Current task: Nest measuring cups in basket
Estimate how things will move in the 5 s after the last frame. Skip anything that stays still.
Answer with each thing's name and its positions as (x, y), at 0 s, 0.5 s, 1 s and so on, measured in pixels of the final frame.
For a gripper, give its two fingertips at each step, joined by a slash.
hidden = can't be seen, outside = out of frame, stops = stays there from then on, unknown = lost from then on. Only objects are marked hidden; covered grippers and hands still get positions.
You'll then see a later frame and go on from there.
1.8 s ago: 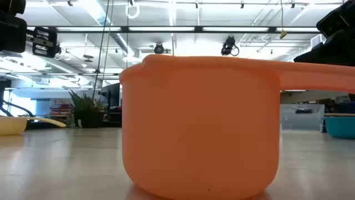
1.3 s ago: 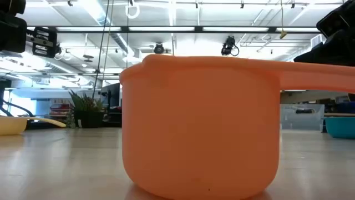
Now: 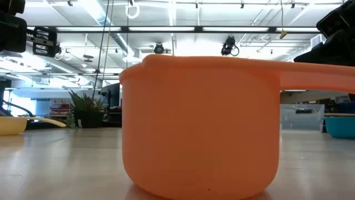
robot's left gripper: (16, 33)/(13, 32) (40, 41)/(38, 40) (64, 32)/(62, 31) (65, 33)/(64, 32) (72, 37)/(71, 37) (72, 41)/(71, 40) (72, 38)/(71, 37) (72, 37)/(71, 36) (72, 35)/(71, 34) stops
robot's right gripper: (294, 62)/(293, 63) (294, 62)/(293, 63) (290, 38)/(289, 38) (286, 5)/(286, 6) outside outside outside outside outside/(222, 5) (196, 16)/(204, 45) (182, 60)/(193, 90)

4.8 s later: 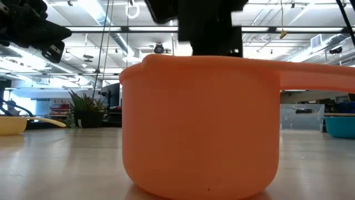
orange measuring cup: (206, 123) (197, 113) (191, 106) (202, 109) (244, 86) (232, 118) (230, 122) stops
robot's left gripper: (71, 34)/(70, 33) (71, 32)/(70, 31) (71, 32)/(70, 31) (71, 33)/(70, 32) (71, 35)/(70, 34) (71, 35)/(70, 34) (71, 35)/(70, 34) (72, 35)/(70, 34) (72, 29)/(71, 28) (72, 23)/(71, 21) (78, 1)/(78, 1)
robot's right gripper: (188, 40)/(198, 71) (183, 78)/(191, 102) (212, 59)/(212, 94) (216, 131)/(215, 155) (224, 144)/(224, 145) (225, 126)/(225, 126) (223, 123)/(222, 125) (208, 91)/(207, 97) (180, 23)/(180, 29) outside outside

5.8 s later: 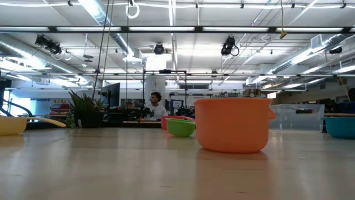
blue measuring cup: hidden hidden hidden hidden hidden hidden hidden hidden (300, 40) (259, 47) (230, 67)
robot's right gripper: outside outside outside outside outside outside outside outside (320, 50)/(319, 51) (224, 63)/(224, 64) (210, 81)/(210, 82)

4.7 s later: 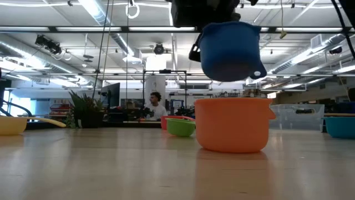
blue measuring cup: (231, 52) (229, 77) (227, 103) (226, 118) stops
pinkish-red measuring cup: (173, 122) (173, 122) (173, 122) (173, 122) (173, 122) (173, 122) (173, 122) (173, 122) (173, 122) (171, 122) (169, 111)
robot's left gripper: outside outside outside outside outside (111, 15)/(111, 11) (159, 51)/(161, 47) (167, 98)/(167, 98) (173, 108)/(173, 110) (171, 120)/(170, 121) (168, 121)/(168, 121)
robot's right gripper: (217, 69)/(216, 70) (210, 81)/(209, 82) (216, 77)/(210, 84) (227, 62)/(227, 63) outside outside outside outside outside stops

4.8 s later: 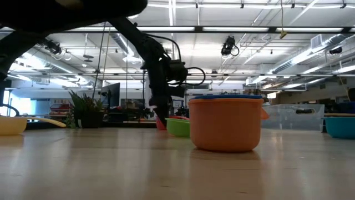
orange measuring cup: (226, 124) (226, 124) (226, 124) (226, 124) (226, 124) (226, 124) (233, 123) (238, 125) stops
blue measuring cup: (226, 118) (226, 118) (226, 118) (226, 118) (226, 118) (226, 118) (234, 115) (239, 116) stops
pinkish-red measuring cup: (168, 122) (169, 94) (166, 54) (173, 31) (192, 27) (223, 51) (229, 75) (239, 91) (240, 104) stops
robot's left gripper: (168, 124)/(168, 125) (173, 95)/(173, 95) (171, 54)/(171, 54) (182, 22)/(182, 21) (216, 28)/(217, 27) (251, 54)/(252, 54) (262, 88)/(263, 88) (265, 89)/(279, 83) (260, 56)/(276, 48) (173, 16)/(175, 15) (140, 43)/(140, 43)

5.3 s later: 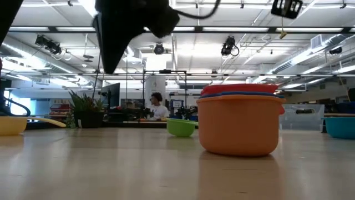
pinkish-red measuring cup: (240, 107) (240, 107) (240, 107) (240, 107) (240, 107) (240, 107) (239, 107) (236, 108) (235, 110) stops
robot's left gripper: (110, 76)/(110, 76) (146, 66)/(146, 66) (147, 2)/(147, 2) (146, 41)/(146, 41) (157, 92)/(157, 92) (156, 110)/(156, 110) (175, 120)/(175, 120) (200, 128)/(200, 128) (208, 124)/(208, 124) (189, 118)/(189, 118) (165, 47)/(165, 47)
robot's right gripper: outside (283, 26)/(283, 27) outside (292, 14)/(292, 14) (298, 60)/(298, 60) (331, 89)/(331, 90) (290, 110)/(290, 110) (255, 108)/(255, 109) (241, 104)/(241, 105) (251, 86)/(251, 87) (303, 50)/(303, 51)

